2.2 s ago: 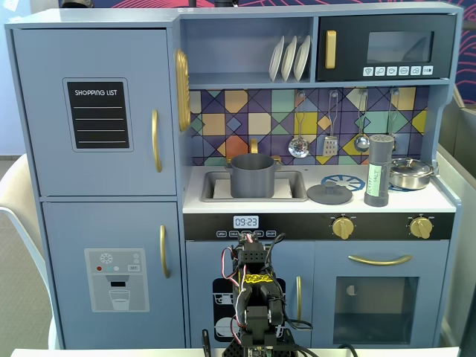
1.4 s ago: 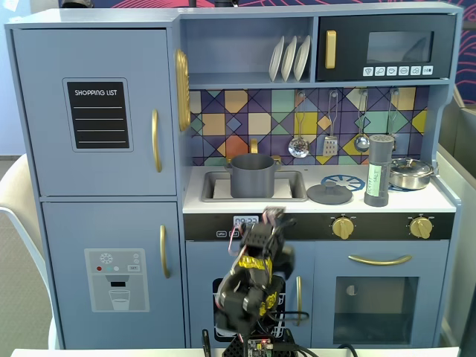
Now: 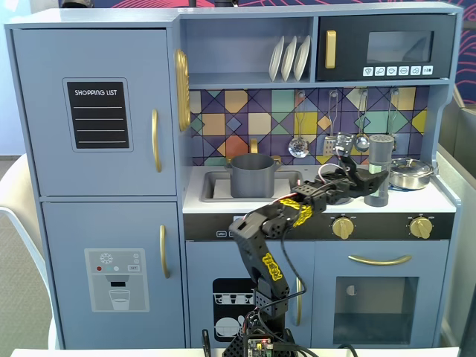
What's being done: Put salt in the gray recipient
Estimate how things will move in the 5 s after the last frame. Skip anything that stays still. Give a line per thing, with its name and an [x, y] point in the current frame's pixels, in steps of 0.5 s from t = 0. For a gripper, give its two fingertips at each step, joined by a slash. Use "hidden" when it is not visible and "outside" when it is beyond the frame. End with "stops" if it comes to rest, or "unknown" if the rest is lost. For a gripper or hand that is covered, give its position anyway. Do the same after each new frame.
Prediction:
gray salt shaker with green label: [379, 170] [380, 169] [381, 168] [337, 152] [282, 134] [239, 121] [239, 129] [237, 135] [234, 128] [230, 120] [321, 118]
black robot gripper: [388, 173]/[358, 167] [393, 168]/[366, 163] [397, 163]/[374, 159] [348, 153]/[337, 144] [287, 141]/[290, 125] [237, 132]/[251, 112] [234, 139]/[251, 120] [231, 144]/[248, 127] [231, 139]/[245, 119] [230, 133]/[242, 110] [330, 128]/[317, 110]

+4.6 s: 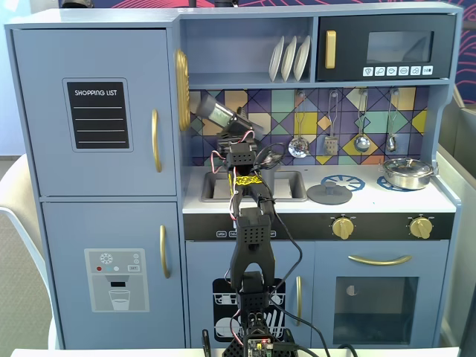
gray salt shaker with green label: [230, 119] [344, 118] [356, 136] [368, 154] [377, 169] stops
black robot gripper: [230, 132]/[242, 109] [356, 127]/[335, 110] [369, 140]/[348, 127] [383, 153]/[361, 145] [393, 163]/[371, 158] [393, 163]/[371, 159] [395, 163]/[367, 158] [368, 172]/[349, 167] [305, 207]/[297, 205] [259, 245]/[254, 245] [260, 255]/[256, 255]

